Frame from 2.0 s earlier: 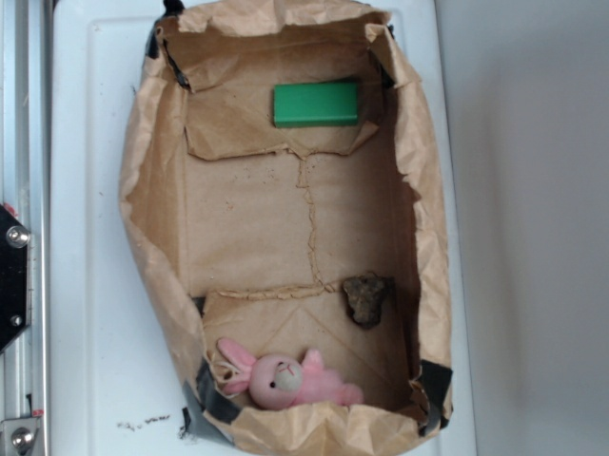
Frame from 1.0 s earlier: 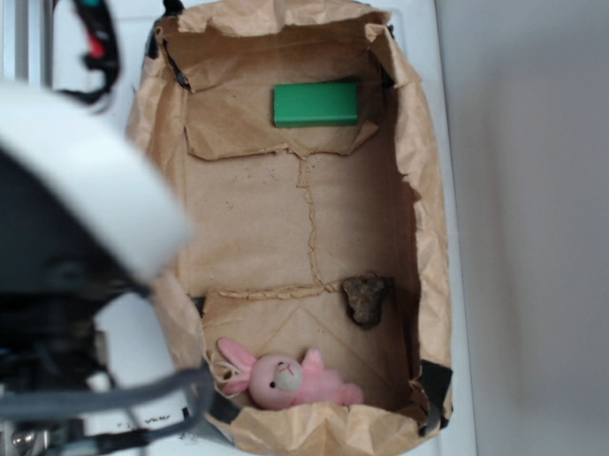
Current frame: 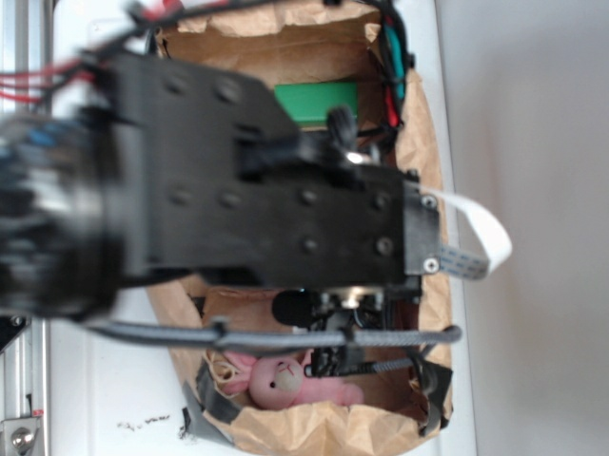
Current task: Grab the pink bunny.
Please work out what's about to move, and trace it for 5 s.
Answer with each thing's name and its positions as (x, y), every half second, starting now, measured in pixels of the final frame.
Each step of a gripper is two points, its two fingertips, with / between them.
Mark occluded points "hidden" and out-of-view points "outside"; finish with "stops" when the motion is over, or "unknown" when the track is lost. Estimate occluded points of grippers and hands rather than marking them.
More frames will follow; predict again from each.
pink plush bunny: (290, 382) (290, 382) (290, 382) (286, 387) (290, 388) (290, 394) (294, 395) (295, 394) (295, 393) (296, 391) (306, 398)
robot's right gripper: (335, 209)/(343, 310) (342, 267)/(323, 356) (340, 271)/(319, 360) (329, 319)/(269, 388) (347, 341)/(284, 403) (351, 392)/(289, 454) (343, 420)/outside (346, 402)/(311, 429) (337, 386)/(310, 406) (341, 374)/(271, 427) (346, 421)/outside

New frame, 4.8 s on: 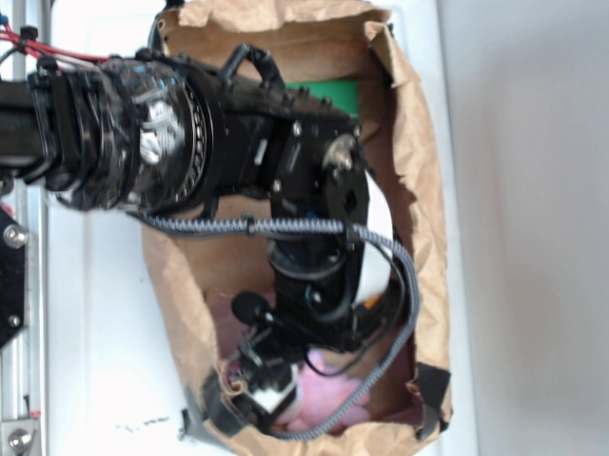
pink plush bunny: (298, 392) (318, 406) (314, 394) (297, 377) (272, 365) (276, 362) (276, 362) (282, 357) (284, 356) (269, 349) (242, 301)
dark brown rock: hidden hidden hidden hidden (392, 303) (392, 303) (392, 303) hidden hidden (389, 338) (382, 340)
robot's right gripper: (343, 404)/outside (357, 439)/outside (351, 438)/outside (336, 420)/(302, 454) (317, 345)/(293, 375) (314, 319)/(300, 344) (325, 341)/(284, 400) (337, 411)/outside (334, 432)/outside (324, 409)/(296, 448) (323, 310)/(311, 344)

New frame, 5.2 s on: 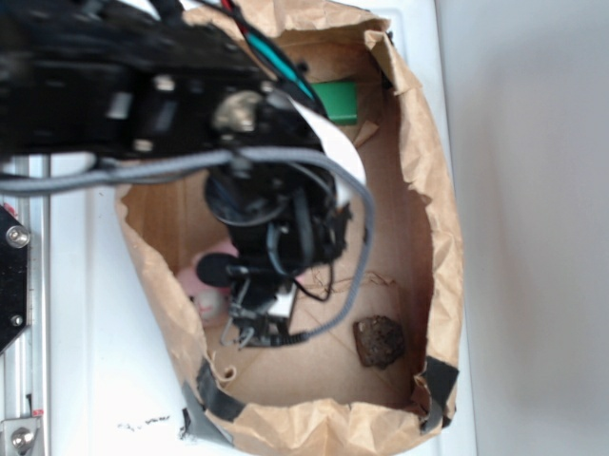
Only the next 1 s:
pink plush bunny: (231, 277) (219, 254) (221, 220)
robot's right gripper: (320, 286)/(310, 322) (322, 239)/(317, 284) (341, 187)/(338, 233)

